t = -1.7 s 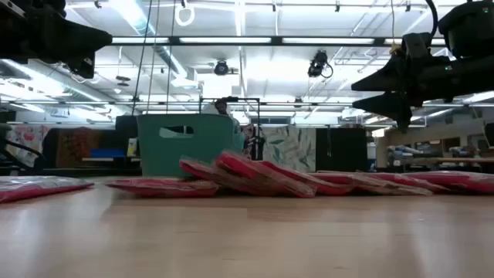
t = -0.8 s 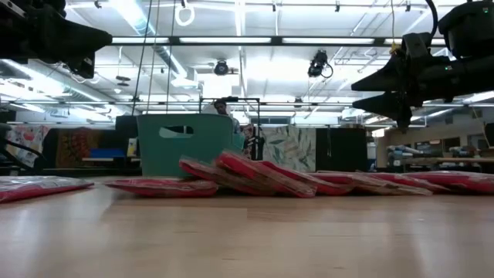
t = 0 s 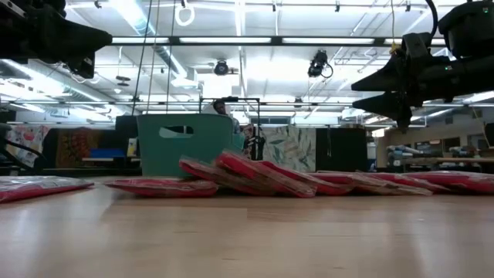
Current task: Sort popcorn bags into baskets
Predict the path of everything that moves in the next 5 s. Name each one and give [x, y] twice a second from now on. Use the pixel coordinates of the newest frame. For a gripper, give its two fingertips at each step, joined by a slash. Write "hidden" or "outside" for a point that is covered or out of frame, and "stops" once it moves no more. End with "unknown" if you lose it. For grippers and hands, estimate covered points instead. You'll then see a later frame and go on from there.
red popcorn bag: [228, 178] [228, 178] [228, 178] [228, 178] [228, 178] [228, 178] [228, 178] [228, 178] [228, 178] [229, 177] [227, 152]
robot's left gripper: [112, 39]/[111, 37] [112, 39]/[111, 37] [112, 37]/[111, 36] [112, 24]/[111, 22] [113, 18]/[112, 16] [132, 26]/[131, 24] [138, 73]/[130, 58] [158, 114]/[147, 115] [190, 142]/[167, 160] [201, 162]/[183, 180] [184, 172]/[183, 174]
robot's right gripper: [350, 88]/[351, 105] [350, 88]/[351, 105] [350, 88]/[351, 105] [348, 76]/[352, 90] [348, 69]/[351, 86] [314, 33]/[315, 49] [299, 29]/[299, 46] [302, 28]/[301, 44] [303, 29]/[302, 45] stops

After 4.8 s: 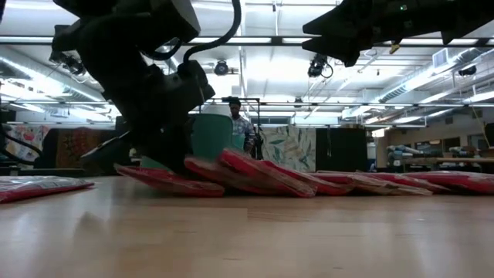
red popcorn bag: [231, 176] [221, 115] [211, 55] [200, 69] [186, 119] [186, 130] hidden hidden hidden hidden hidden
red popcorn bag: [170, 181] [155, 185] [140, 188] stops
red popcorn bag: [266, 174] [263, 179] [260, 185] stops
robot's left gripper: [193, 176]/[190, 178] [176, 122]/[175, 122] [187, 39]/[187, 38] [195, 63]/[196, 62] [184, 116]/[186, 115] [184, 123]/[186, 123] [179, 118]/[189, 116] [224, 86]/[222, 82] [250, 75]/[242, 71] [253, 142]/[240, 147] [269, 157]/[254, 168]
robot's right gripper: [303, 29]/[302, 46] [303, 31]/[302, 48] [303, 32]/[302, 48] [303, 30]/[302, 47] [303, 30]/[302, 46] [303, 30]/[302, 46] [303, 31]/[302, 47] [303, 32]/[302, 48] [319, 39]/[319, 53] [323, 43]/[325, 55] [323, 44]/[325, 56]

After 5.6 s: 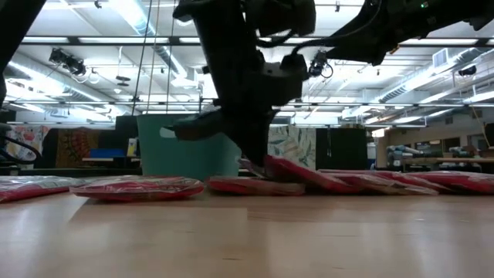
red popcorn bag: [301, 175] [286, 80] [227, 91] [197, 113] [177, 125] hidden hidden hidden hidden hidden hidden
robot's left gripper: [261, 162]/[260, 162] [260, 68]/[260, 68] [207, 85]/[207, 85] [190, 99]/[190, 99] [175, 111]/[176, 111] [188, 112]/[195, 108] [209, 97]/[211, 89] [237, 70]/[229, 69] [247, 108]/[236, 112] [152, 144]/[128, 143] [116, 170]/[72, 184]

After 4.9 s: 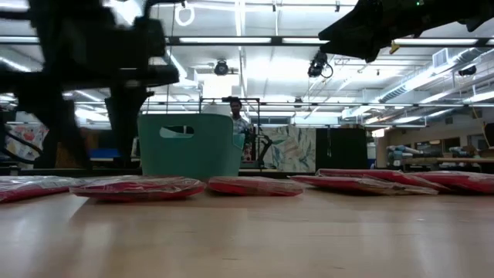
red popcorn bag: [137, 188] [139, 189] [148, 186] [168, 155] [197, 82] [214, 34] [200, 77] [187, 120] hidden hidden hidden
robot's left gripper: [128, 159]/[93, 171] [123, 175]/[81, 194] [117, 187]/[94, 196] [120, 160]/[119, 160] [178, 67]/[178, 67] [200, 4]/[200, 4] [192, 70]/[192, 70] [179, 119]/[179, 119] [176, 118]/[184, 117] [211, 90]/[216, 87] [227, 64]/[225, 57]

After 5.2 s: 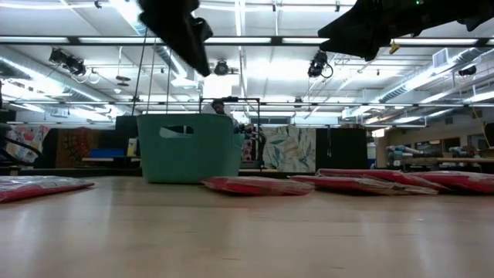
red popcorn bag: [258, 186] [258, 186] [258, 186] [258, 186] [259, 179] [266, 142] [273, 106] [242, 80] [195, 118] [185, 141] hidden
robot's left gripper: [207, 75]/[198, 68] [179, 97]/[152, 99] [213, 94]/[191, 104] [214, 126]/[188, 145] [223, 165]/[200, 185] [222, 185]/[209, 196] [235, 123]/[235, 123] [239, 60]/[239, 60] [190, 98]/[191, 98] [210, 105]/[214, 102] [198, 63]/[191, 52]

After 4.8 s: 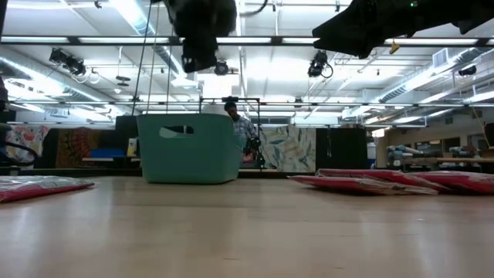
red popcorn bag: [35, 188] [35, 188] [36, 187] [36, 187] [37, 186] [44, 147] [163, 58] [188, 104] [187, 126] [188, 142] [188, 142]
robot's left gripper: [214, 66]/[215, 54] [133, 100]/[115, 95] [23, 157]/outside [9, 172]/outside [7, 183]/outside [11, 151]/[9, 151] [157, 33]/[157, 33] [169, 102]/[168, 102] [181, 114]/[177, 115] [193, 91]/[185, 93] [172, 70]/[171, 69]
robot's right gripper: [312, 34]/[313, 45] [312, 34]/[313, 45] [312, 33]/[313, 44] [312, 33]/[313, 44] [312, 30]/[313, 43] [312, 30]/[313, 43] [311, 28]/[312, 41] [311, 28]/[312, 40] [311, 29]/[312, 41] [313, 54]/[316, 63] [287, 81]/[291, 85]

